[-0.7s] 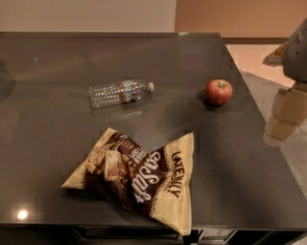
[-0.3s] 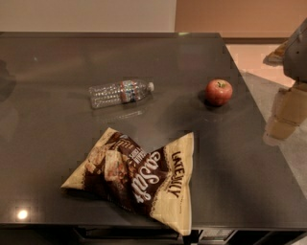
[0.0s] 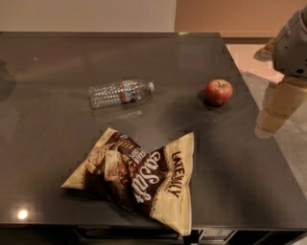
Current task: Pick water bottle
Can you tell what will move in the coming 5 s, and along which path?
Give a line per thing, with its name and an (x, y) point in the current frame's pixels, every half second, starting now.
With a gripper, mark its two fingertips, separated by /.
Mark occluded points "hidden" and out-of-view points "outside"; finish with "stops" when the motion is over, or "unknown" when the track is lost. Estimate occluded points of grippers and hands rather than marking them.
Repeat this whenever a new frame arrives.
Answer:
robot gripper: (261, 135)/(256, 56) (243, 122)/(234, 51) (220, 110)/(209, 46) (194, 99)/(182, 43) (172, 95)/(161, 46) (157, 97)/(147, 52) (148, 101)/(136, 59) (141, 107)/(127, 66) (135, 108)/(121, 72) (130, 106)/(119, 78) (127, 100)/(121, 85)

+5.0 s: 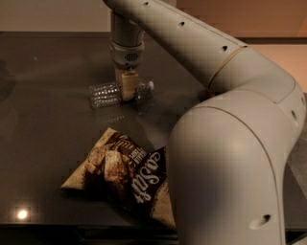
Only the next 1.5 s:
clear plastic water bottle: (120, 93) (121, 82) (121, 72) (122, 65)
robot gripper: (127, 100)/(121, 85) (129, 89)/(123, 74) (131, 77)/(124, 63) (133, 70)/(125, 56)

